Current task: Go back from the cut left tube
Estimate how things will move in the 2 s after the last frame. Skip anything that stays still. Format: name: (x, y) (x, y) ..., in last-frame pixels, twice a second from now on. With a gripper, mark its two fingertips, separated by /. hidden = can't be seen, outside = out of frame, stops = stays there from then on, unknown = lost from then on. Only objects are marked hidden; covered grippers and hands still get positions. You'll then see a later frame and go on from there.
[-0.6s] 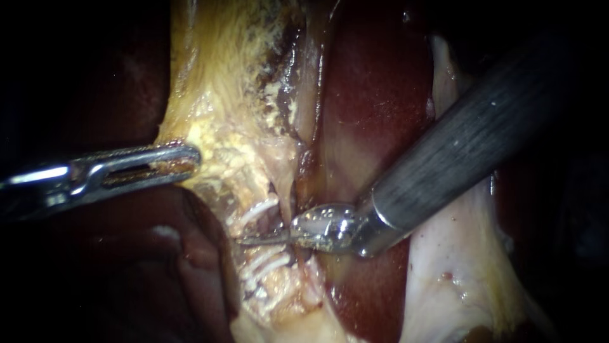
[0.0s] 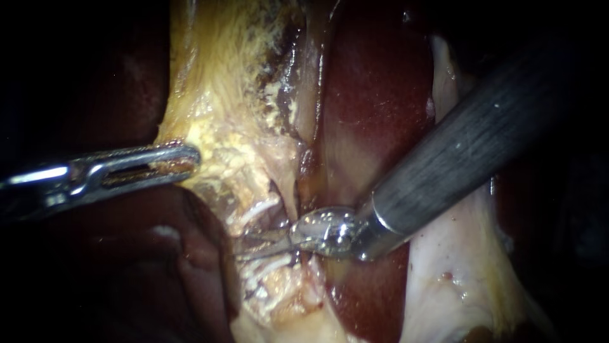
yellow gallbladder: (235, 98) (234, 98) (231, 98) (234, 98) (250, 98)
left gripper (forceps): (200, 152)/(195, 169) (198, 152)/(194, 169) (193, 151)/(189, 168) (197, 152)/(192, 169) (223, 151)/(219, 168)
right gripper (scissors): (245, 234)/(237, 258) (256, 225)/(247, 262) (289, 228)/(303, 273) (327, 187)/(336, 237) (341, 174)/(349, 226)

